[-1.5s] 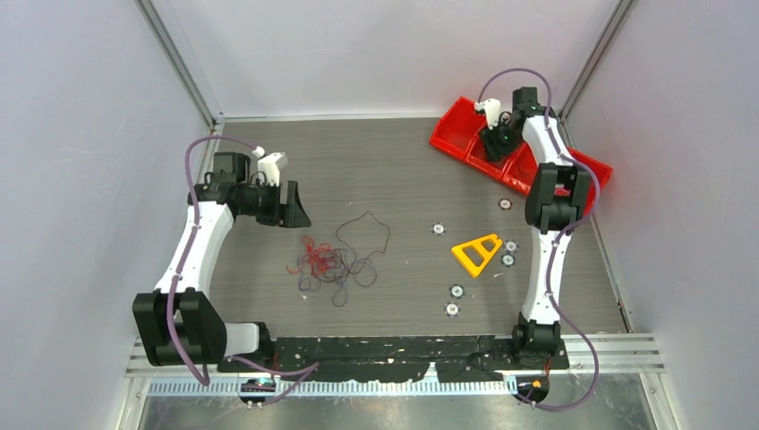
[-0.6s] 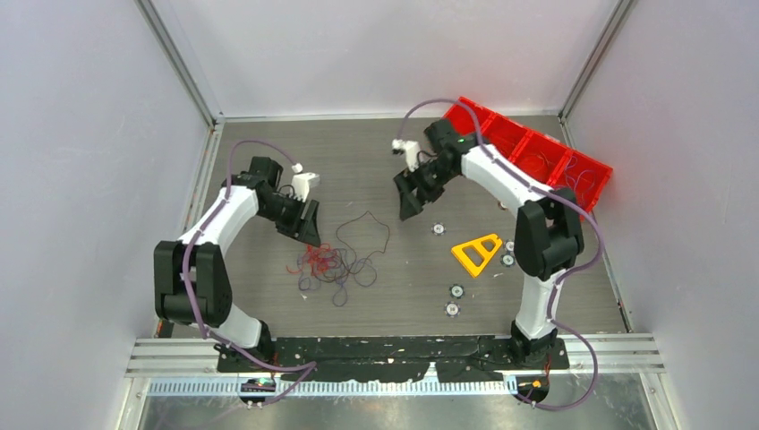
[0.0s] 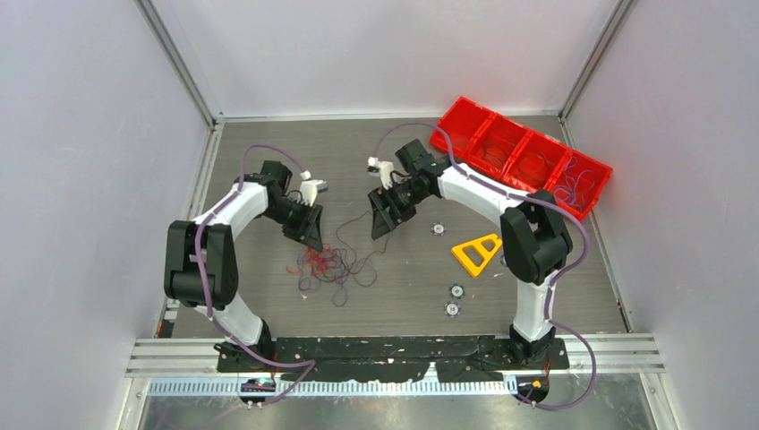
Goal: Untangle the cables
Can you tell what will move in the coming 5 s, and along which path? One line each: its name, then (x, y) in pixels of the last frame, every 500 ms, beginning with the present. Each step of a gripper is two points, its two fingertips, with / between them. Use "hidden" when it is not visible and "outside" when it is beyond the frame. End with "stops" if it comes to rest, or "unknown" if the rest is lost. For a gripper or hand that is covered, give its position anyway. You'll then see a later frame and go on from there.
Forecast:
red cable: (314, 258) (302, 222) (289, 186) (277, 147) (296, 177) (309, 185) (301, 157) (244, 105) (276, 148) (282, 162) (288, 175)
short purple cable: (320, 263) (313, 228) (307, 193) (304, 160) (319, 185) (326, 192) (351, 196) (387, 213) (414, 150) (435, 141) (457, 133)
robot's left gripper: (316, 246)/(322, 248) (319, 238)/(320, 238) (284, 169)/(284, 169) (253, 116)/(254, 116) (282, 155)/(282, 156) (290, 158)/(291, 158) (263, 113)/(263, 114) (229, 88)/(230, 88) (255, 123)/(256, 123) (259, 139)/(260, 139) (266, 148)/(267, 148)
robot's right gripper: (373, 239)/(386, 229) (358, 269)/(370, 256) (362, 261)/(362, 261) (360, 262)/(371, 245) (343, 188)/(353, 166) (327, 200)/(329, 196) (379, 221)/(379, 220) (405, 206)/(405, 206) (436, 140)/(436, 140) (463, 110)/(463, 110) (458, 115)/(481, 104)

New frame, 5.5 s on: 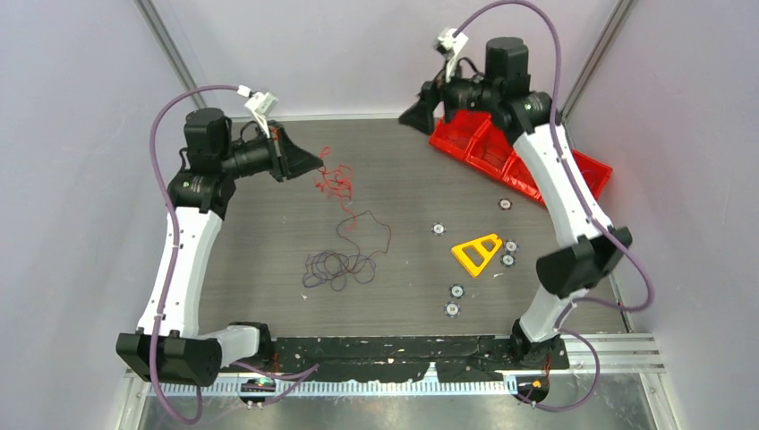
red cable: (337, 185) (339, 175) (362, 186) (390, 213) (393, 252) (398, 287) (398, 287) (398, 279) (408, 250) (397, 212) (398, 195)
robot's left gripper: (321, 159)/(322, 160) (333, 141)/(334, 141) (295, 113)/(296, 113) (297, 123)/(310, 136) (352, 192)/(354, 233) (337, 231)/(344, 267) (332, 245)/(339, 279) (344, 250)/(348, 278) (361, 237)/(363, 272) (380, 222)/(385, 258) (383, 216)/(392, 244)
robot's right gripper: (398, 121)/(416, 97) (345, 207)/(350, 193) (382, 195)/(382, 194) (392, 208)/(392, 207) (381, 221)/(381, 220) (414, 277)/(415, 257) (423, 279)/(425, 268) (423, 259)/(423, 259) (422, 212)/(423, 211) (423, 162)/(423, 161) (419, 142)/(420, 141)

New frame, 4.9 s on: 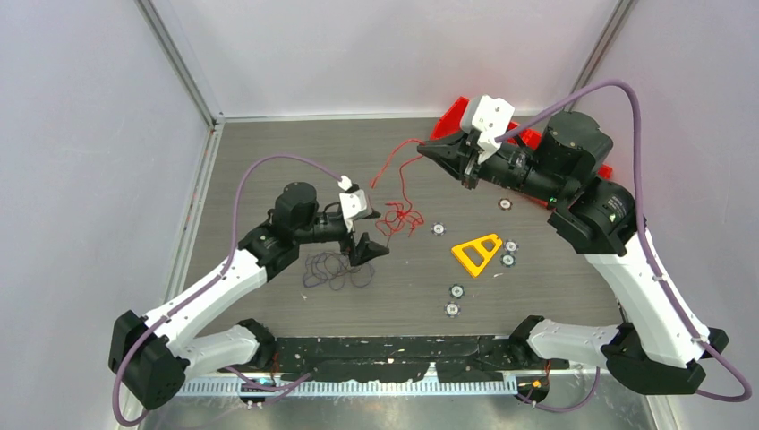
red cable: (398, 198) (397, 176) (405, 178) (458, 152) (497, 142) (534, 134) (542, 148) (536, 163) stops
robot's left gripper: (381, 217)/(390, 250) (381, 214)/(381, 215) (369, 203)/(369, 204) (391, 179)/(404, 198) (355, 180)/(375, 202) (343, 187)/(364, 208) (339, 191)/(360, 212) (329, 195)/(351, 218) (313, 206)/(337, 224) (298, 242)/(320, 244) (287, 239)/(310, 241)
robot's right gripper: (418, 146)/(419, 144) (443, 114)/(444, 113) (493, 114)/(494, 113) (510, 107)/(511, 106) (574, 73)/(576, 72) (574, 84)/(575, 83) (561, 116)/(562, 116) (546, 159)/(547, 158) (529, 165)/(551, 150) (437, 186)/(455, 165) (373, 225)/(385, 209)

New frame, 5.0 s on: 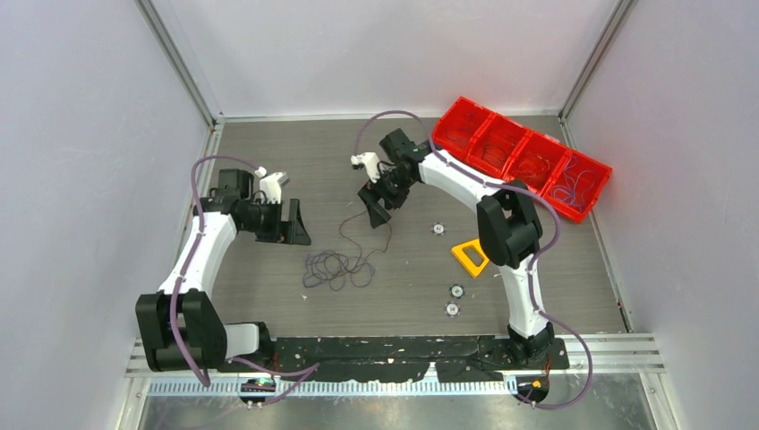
dark brown cable: (356, 249) (353, 212) (355, 156) (349, 137) (364, 110) (372, 128) (368, 131) (372, 128) (376, 125) (375, 143) (362, 180)
looped purple cable: (333, 270) (333, 256) (347, 225) (349, 216) (333, 225) (324, 228) stops
robot's left gripper: (287, 239)/(310, 241) (287, 225)/(312, 229) (307, 137)/(331, 166) (373, 132)/(395, 162) (343, 211)/(357, 221) (319, 189)/(345, 214) (345, 150)/(367, 171) (378, 160)/(395, 183) (392, 186)/(393, 188) (370, 170)/(371, 171) (376, 187)/(376, 188)
robot's right gripper: (374, 225)/(386, 208) (370, 199)/(371, 198) (378, 103)/(379, 102) (352, 92)/(352, 91) (382, 12)/(382, 12) (386, 26)/(387, 25) (370, 78)/(370, 77) (366, 64)/(367, 63) (378, 51)/(378, 51) (426, 152)/(427, 151) (423, 177)/(435, 137)

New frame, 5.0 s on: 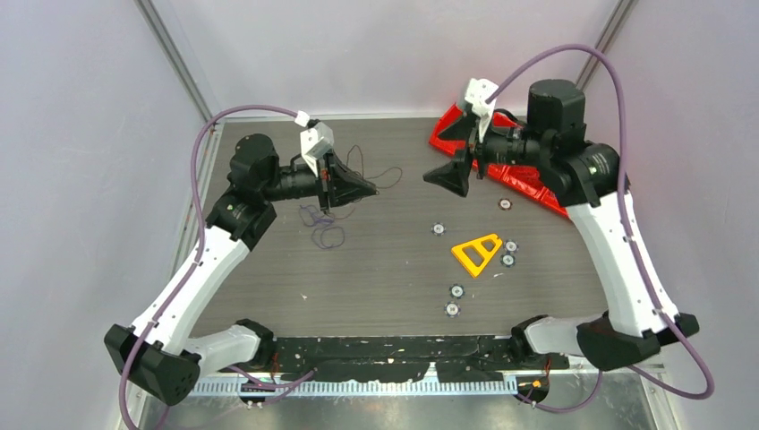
dark brown cable: (362, 179) (360, 203) (356, 217) (353, 224) (361, 223) (362, 219) (381, 204) (386, 184) (390, 170) (391, 185) (393, 187)
robot's left gripper: (376, 187)/(376, 188) (374, 211)/(375, 212) (372, 223)/(372, 224) (372, 236)/(372, 237) (368, 244)/(368, 245) (365, 236)/(365, 237) (381, 214)/(382, 219) (370, 210)/(376, 230) (324, 172)/(345, 219) (363, 172)/(378, 209) (386, 190)/(387, 192)
robot's right gripper: (423, 177)/(435, 137) (380, 227)/(379, 178) (356, 232)/(353, 185) (364, 241)/(355, 198) (364, 231)/(363, 230) (366, 219)/(366, 218) (376, 132)/(377, 131) (383, 117)/(384, 116) (397, 165)/(397, 164) (395, 181)/(395, 179) (391, 173)/(391, 172)

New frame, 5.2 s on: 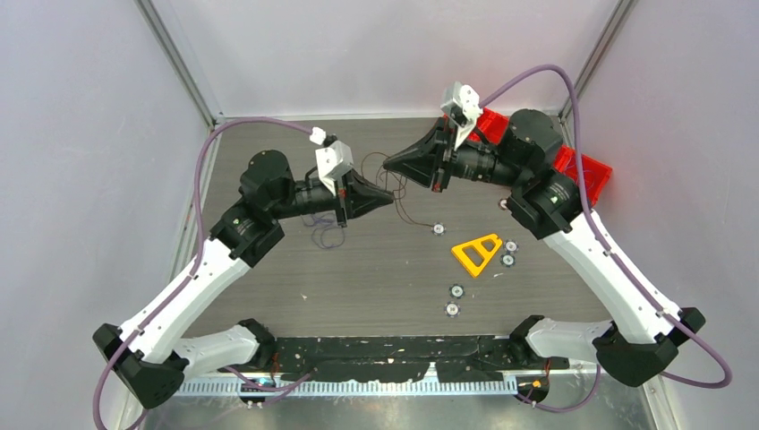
dark brown cable: (394, 186) (403, 181) (401, 161) (451, 137) (502, 113) (503, 115) (499, 123) (498, 130) (497, 137) (496, 143) (496, 145)
robot's left gripper: (394, 196)/(394, 198) (409, 191)/(409, 192) (402, 219)/(404, 228) (347, 189)/(363, 224) (326, 207)/(347, 234) (322, 210)/(344, 236) (316, 215)/(338, 241) (312, 217)/(335, 244) (310, 219)/(333, 246) (306, 223)/(330, 249) (296, 221)/(322, 241)
robot's right gripper: (385, 161)/(386, 160) (375, 143)/(376, 142) (401, 115)/(402, 114) (452, 109)/(453, 108) (511, 92)/(512, 91) (507, 97)/(508, 97) (505, 103)/(505, 103) (506, 110)/(507, 110) (497, 129)/(498, 129) (487, 125)/(488, 125) (483, 135)/(504, 134)

